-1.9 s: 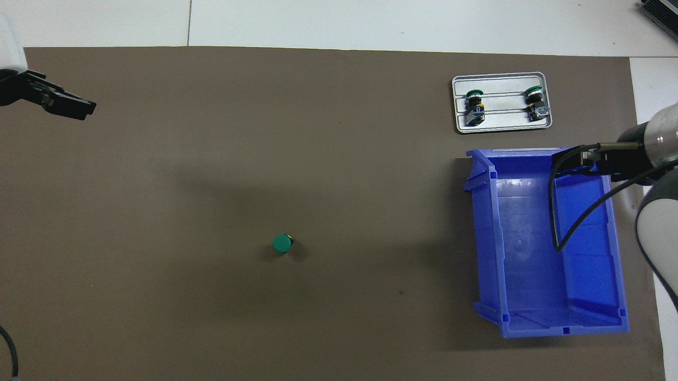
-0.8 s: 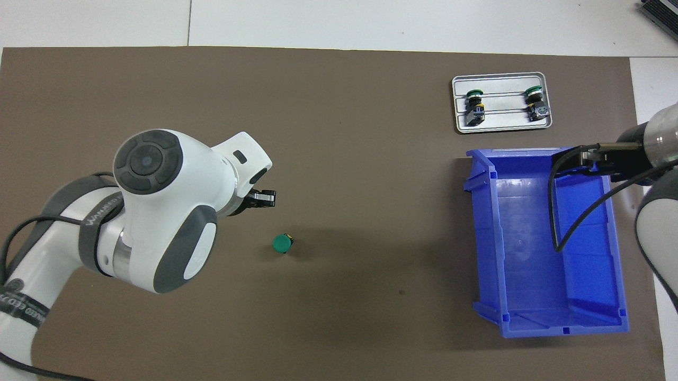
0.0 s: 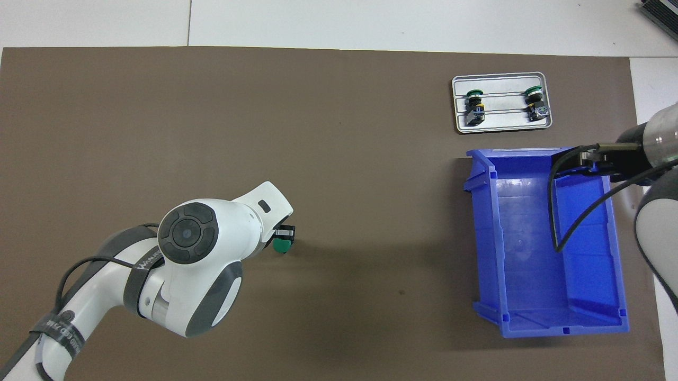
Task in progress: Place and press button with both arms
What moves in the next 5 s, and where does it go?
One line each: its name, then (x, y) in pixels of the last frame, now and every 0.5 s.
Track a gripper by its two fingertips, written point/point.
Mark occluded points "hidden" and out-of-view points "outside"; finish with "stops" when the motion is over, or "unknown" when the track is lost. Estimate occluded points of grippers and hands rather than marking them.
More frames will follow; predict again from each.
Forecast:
robot's left gripper: (276, 228)/(273, 228) (279, 234)/(276, 234) (281, 237)/(278, 237) (281, 238)/(277, 238) (281, 237)/(277, 237) (281, 237)/(277, 237) (281, 238)/(277, 238) (282, 236)/(277, 236) (245, 214)/(238, 213) (164, 191)/(150, 191) (159, 169)/(113, 167)
robot's right gripper: (610, 175)/(555, 172) (610, 175)/(555, 172) (610, 175)/(554, 172) (609, 175)/(553, 172) (609, 175)/(553, 172) (609, 175)/(553, 172) (609, 175)/(553, 172) (608, 175)/(553, 172) (608, 175)/(553, 172) (584, 176)/(529, 174) (493, 186)/(439, 182)

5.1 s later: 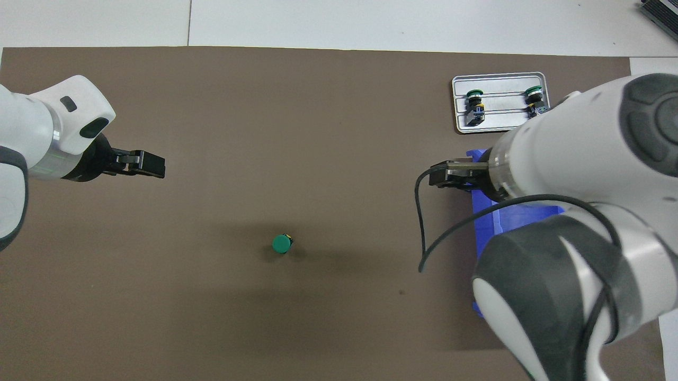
green push button: (283, 243) (283, 243) hidden hidden hidden hidden hidden hidden hidden (481, 150) (525, 155)
robot's left gripper: (156, 166)/(106, 164) (135, 153)/(79, 148) (132, 149)/(77, 146) (138, 173)/(86, 168) (136, 174)/(84, 169) (135, 174)/(82, 169) (128, 173)/(75, 168) stops
robot's right gripper: (467, 192)/(414, 186) (371, 213)/(323, 205) (309, 228)/(266, 222) (295, 236)/(257, 234) (300, 242)/(266, 242) (294, 244)/(270, 245) (291, 240)/(274, 240) (317, 216)/(300, 212) (396, 176)/(379, 167) (482, 155)/(467, 141) (533, 155)/(521, 140)

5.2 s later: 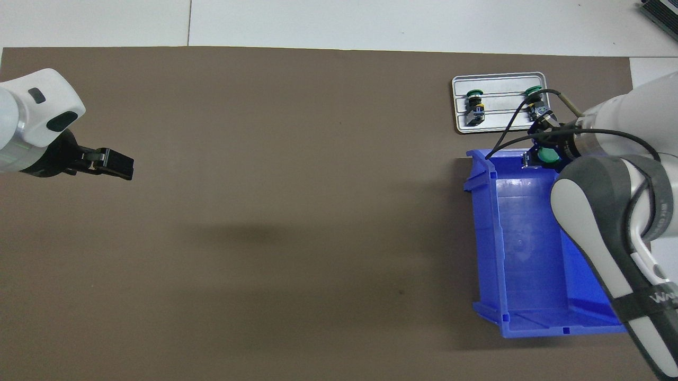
green push button: (541, 157) (549, 169) (539, 168) (530, 174) (525, 178) (520, 180) stops
robot's left gripper: (126, 172)/(74, 168) (126, 172)/(74, 168) (126, 172)/(74, 168) (114, 171)/(61, 169) (119, 176)/(66, 173) (112, 189)/(59, 187) (103, 188)/(50, 187) stops
robot's right gripper: (543, 163)/(531, 148) (553, 177)/(542, 163) (542, 174)/(532, 161) (531, 181)/(520, 169) (525, 184)/(515, 172) (529, 187)/(513, 168) (545, 194)/(515, 168) (568, 191)/(528, 174) (612, 168)/(563, 156) (656, 149)/(598, 141) (651, 172)/(592, 166)

